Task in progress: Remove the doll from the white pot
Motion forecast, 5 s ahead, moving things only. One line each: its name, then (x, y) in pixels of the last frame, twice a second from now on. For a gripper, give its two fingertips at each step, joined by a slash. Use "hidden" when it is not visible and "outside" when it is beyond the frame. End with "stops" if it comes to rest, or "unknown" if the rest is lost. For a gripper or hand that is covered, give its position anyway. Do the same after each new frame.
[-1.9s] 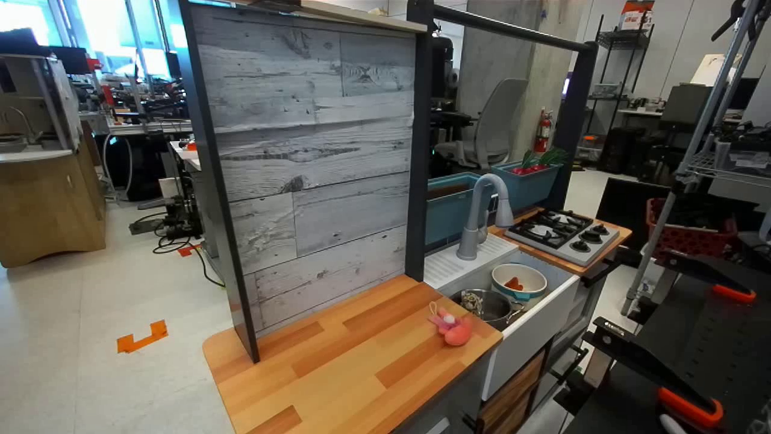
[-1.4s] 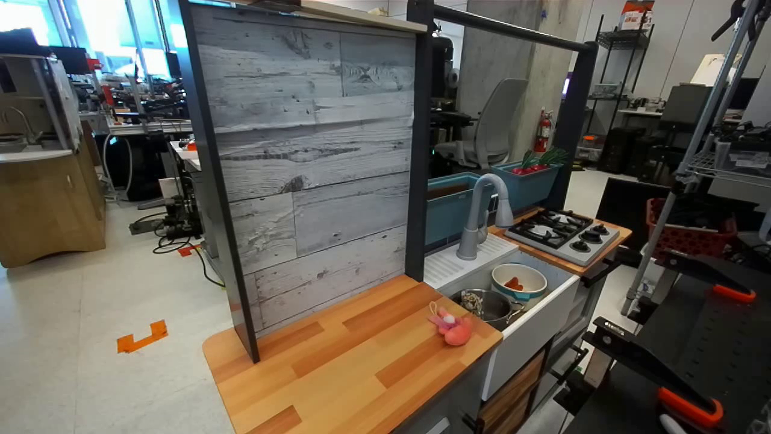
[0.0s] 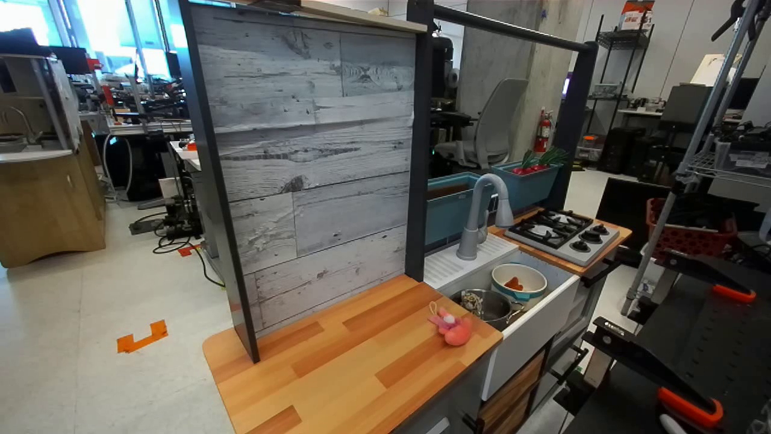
gripper: outside outside (703, 25)/(704, 13) (626, 96)/(614, 101) (588, 142)/(572, 151) (569, 185)/(552, 196) (555, 221)/(537, 233) (540, 241)/(524, 256) (532, 248)/(520, 267) (535, 256)/(530, 278) (529, 258)/(524, 280)

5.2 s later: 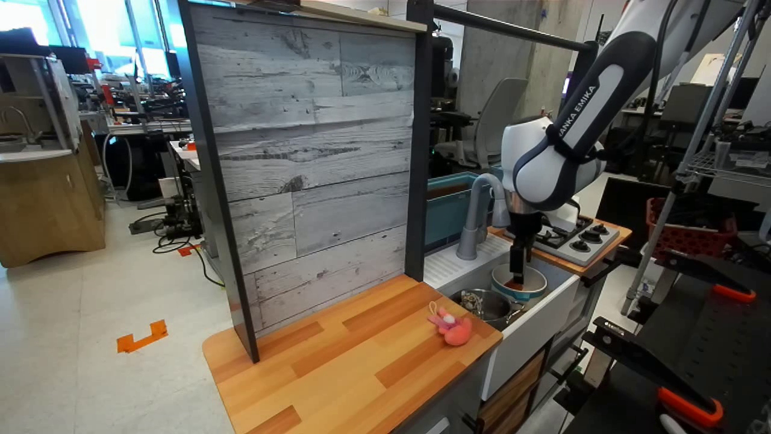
gripper: (527, 263)/(520, 283) (522, 267)/(509, 283) (528, 273)/(511, 289) (530, 273)/(512, 288) (530, 270)/(511, 284) (529, 267)/(509, 279) (535, 268)/(514, 281) (540, 270)/(518, 282) (532, 270)/(511, 283) (528, 272)/(508, 286) (524, 276)/(505, 292)

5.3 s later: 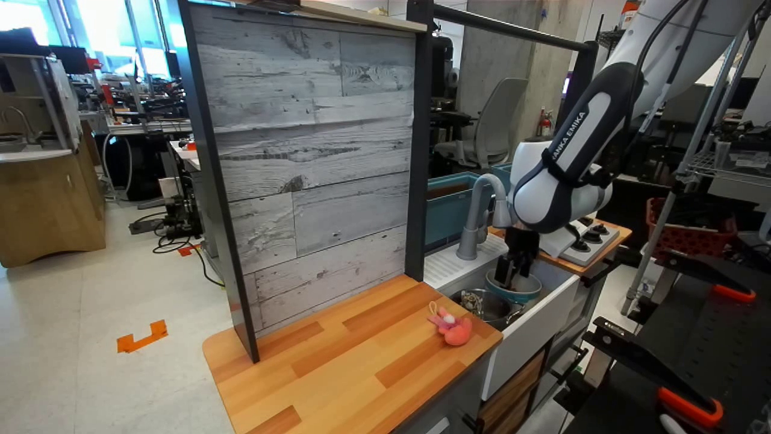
brown plush doll: (512, 288) (512, 289) (512, 289) (512, 287) (511, 283) (527, 281) (535, 262) (516, 248) (467, 250) (421, 261) (414, 292)
gripper: (524, 277)/(506, 293) (525, 282)/(508, 298) (522, 291)/(515, 298) (512, 281)/(512, 281) (516, 277)/(515, 277) (535, 275)/(535, 275) (543, 257)/(543, 258) (526, 240)/(526, 240) (476, 242)/(476, 242) (426, 246)/(426, 246) (412, 275)/(412, 276)

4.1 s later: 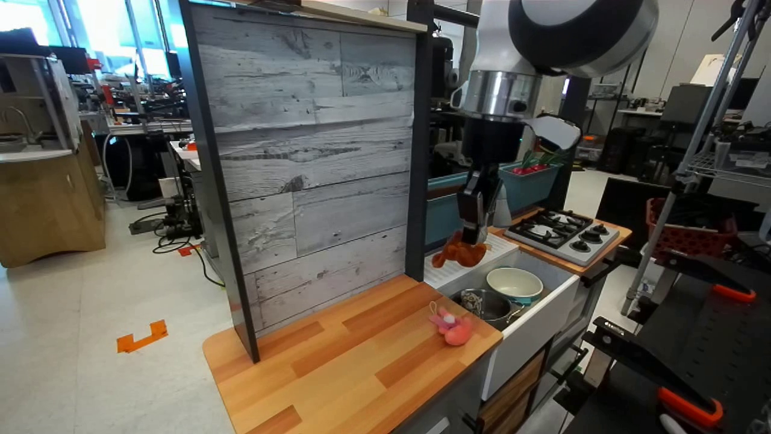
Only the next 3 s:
brown plush doll: (460, 251) (415, 262) (415, 297) (417, 333) (413, 343) (407, 347) (402, 351)
gripper: (468, 241)/(468, 242) (421, 249)/(421, 249) (413, 281)/(413, 281) (423, 322)/(423, 322) (420, 333)/(417, 342) (431, 319)/(422, 349) (477, 288)/(460, 322)

